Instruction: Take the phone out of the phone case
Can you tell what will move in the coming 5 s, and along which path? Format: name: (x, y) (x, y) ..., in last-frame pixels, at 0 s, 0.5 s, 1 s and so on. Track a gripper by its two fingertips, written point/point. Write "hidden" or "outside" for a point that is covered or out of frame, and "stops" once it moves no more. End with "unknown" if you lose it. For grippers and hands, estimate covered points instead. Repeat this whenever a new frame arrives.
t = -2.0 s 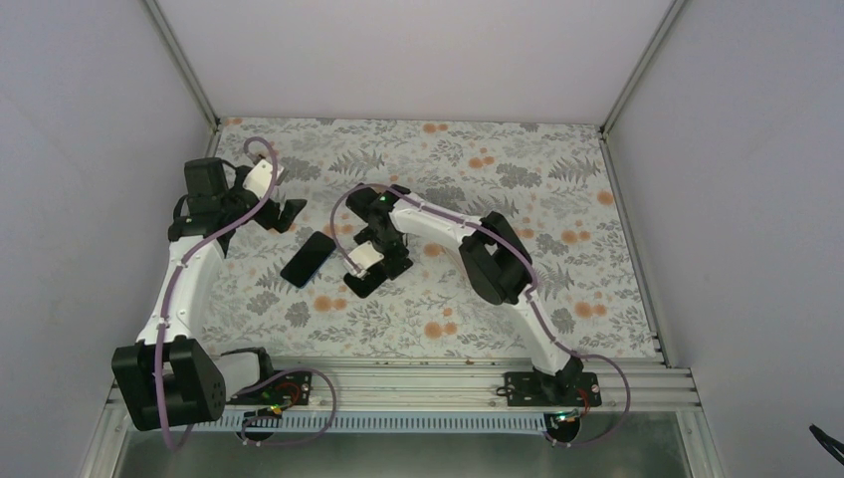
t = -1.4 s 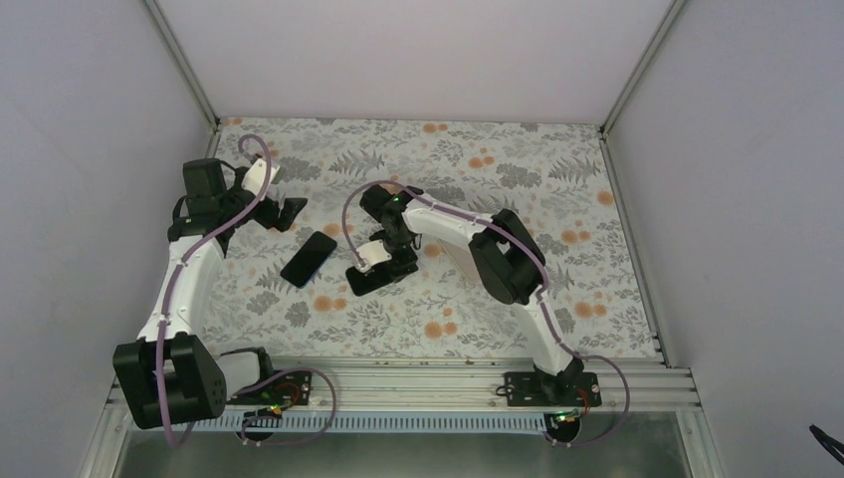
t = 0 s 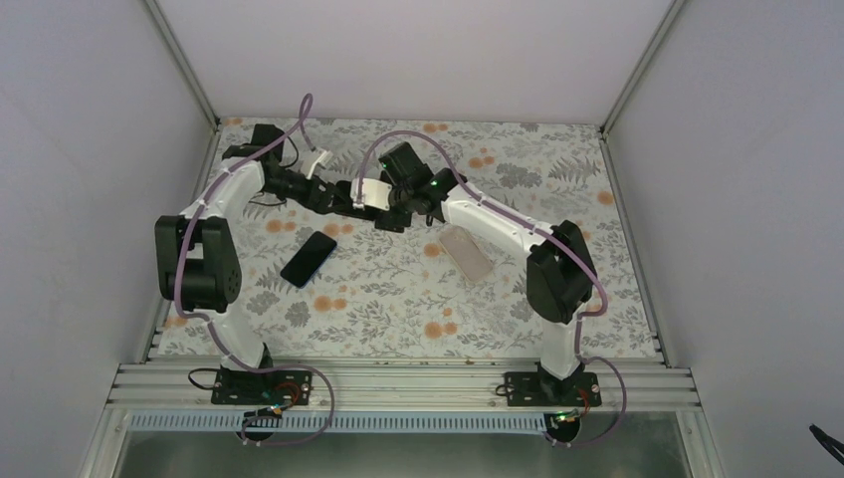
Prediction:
black phone: (360, 202) (363, 196) (367, 192) (386, 198) (393, 200) (394, 197) (391, 192) (395, 202) (400, 214) stops
black phone case: (360, 202) (363, 196) (367, 192) (386, 198) (393, 200) (394, 197) (391, 192) (395, 202) (400, 214) stops
robot's left gripper: (337, 195)/(352, 205) (348, 198)/(350, 199) (351, 196)/(352, 197) (372, 193)/(373, 197) (378, 197)/(379, 201) (380, 196)/(380, 200) (377, 192)/(378, 196) (377, 191)/(378, 195) (385, 215)/(385, 219) stops
robot's right gripper: (376, 222)/(380, 189) (373, 216)/(377, 184) (385, 215)/(392, 175) (433, 211)/(439, 176) (432, 208)/(437, 175) (431, 206)/(437, 175) (428, 194)/(436, 166) (430, 176)/(440, 148) (446, 170)/(456, 139) (445, 224)/(447, 193) (438, 222)/(440, 193)

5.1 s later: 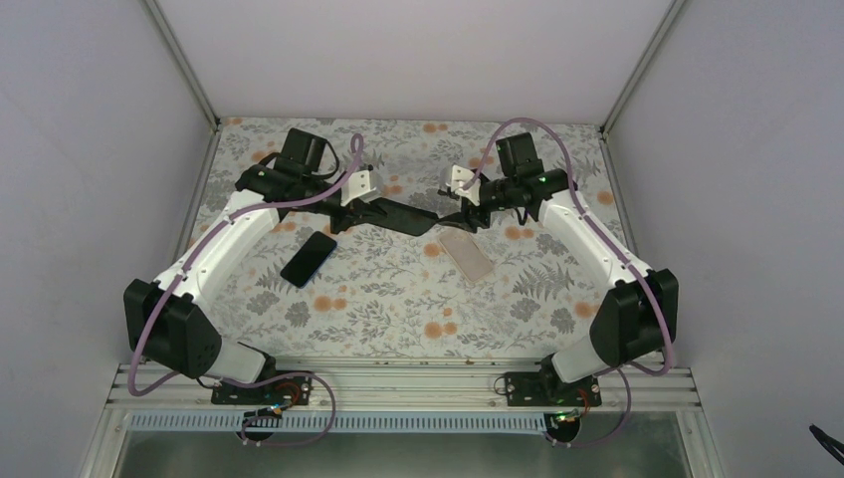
black phone: (402, 217) (402, 215) (401, 217) (401, 217) (400, 217) (397, 220) (394, 223) (388, 232) (390, 216) (428, 127) (432, 83)
black phone case: (402, 217) (402, 215) (401, 217) (401, 217) (400, 217) (397, 220) (394, 223) (388, 232) (390, 216) (428, 127) (432, 83)
robot's left gripper: (385, 213)/(385, 217) (384, 211)/(385, 216) (384, 213)/(384, 217) (384, 212)/(385, 217) (384, 212)/(385, 217) (383, 207)/(383, 211) (380, 211)/(381, 215) (374, 230)/(375, 234) (365, 183)/(377, 211) (341, 107)/(371, 146) (387, 91)/(420, 124)
robot's right gripper: (438, 222)/(440, 193) (438, 217)/(441, 189) (441, 216)/(443, 189) (441, 221)/(442, 194) (439, 218)/(441, 193) (434, 202)/(439, 179) (417, 210)/(419, 185) (396, 237)/(388, 216) (398, 217)/(397, 215) (445, 136)/(446, 134) (444, 90)/(446, 89)

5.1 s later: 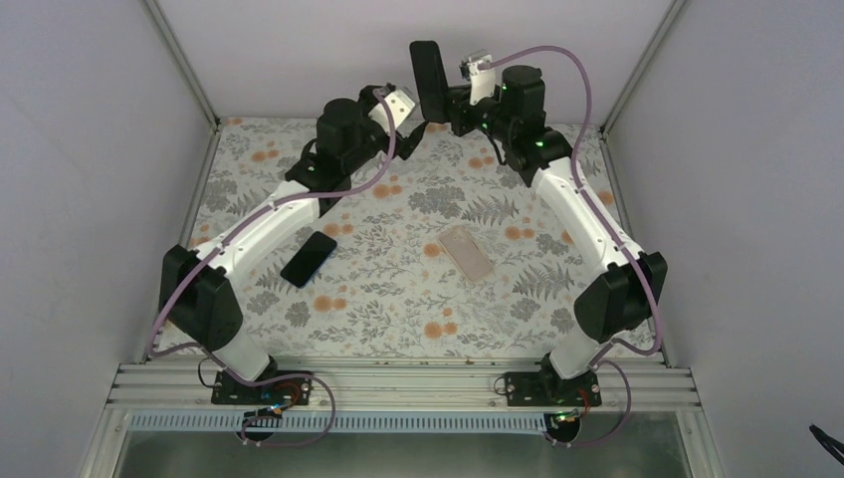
black phone: (430, 81) (430, 81) (432, 75) (429, 68) (426, 61) (426, 61) (417, 84) (390, 132) (370, 193) (382, 231) (393, 261)
black phone case: (430, 81) (430, 81) (432, 75) (429, 68) (426, 61) (426, 61) (430, 79) (457, 106) (479, 154) (500, 213) (513, 256)
robot's left gripper: (395, 89)/(429, 121) (418, 95)/(450, 128) (414, 88)/(449, 116) (404, 87)/(437, 106) (401, 84)/(428, 96) (417, 88)/(422, 91) (407, 103)/(411, 106) (359, 115)/(362, 118) (354, 212)/(356, 215) (376, 251)/(376, 254) (389, 254)/(389, 289)
robot's right gripper: (441, 93)/(443, 92) (440, 93)/(442, 92) (440, 90)/(441, 90) (432, 85)/(434, 85) (426, 83)/(428, 83) (426, 82)/(427, 81) (426, 95)/(427, 95) (499, 95)/(500, 95) (493, 175)/(495, 174) (521, 252)/(522, 252) (522, 257)/(534, 253)

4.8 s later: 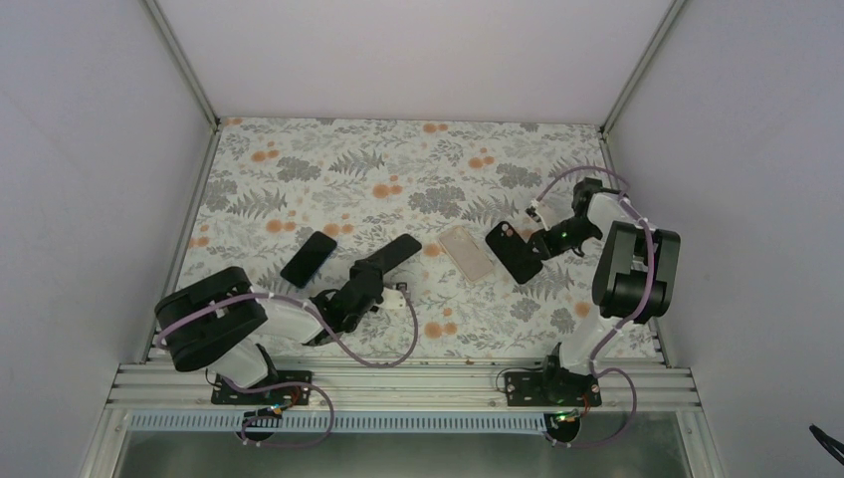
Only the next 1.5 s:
robot's left gripper: (382, 256)/(381, 276) (410, 237)/(411, 279) (349, 130)/(376, 170) (242, 118)/(285, 137)
robot's right gripper: (524, 255)/(528, 254) (525, 240)/(544, 231) (495, 250)/(513, 233) (486, 244)/(513, 218)

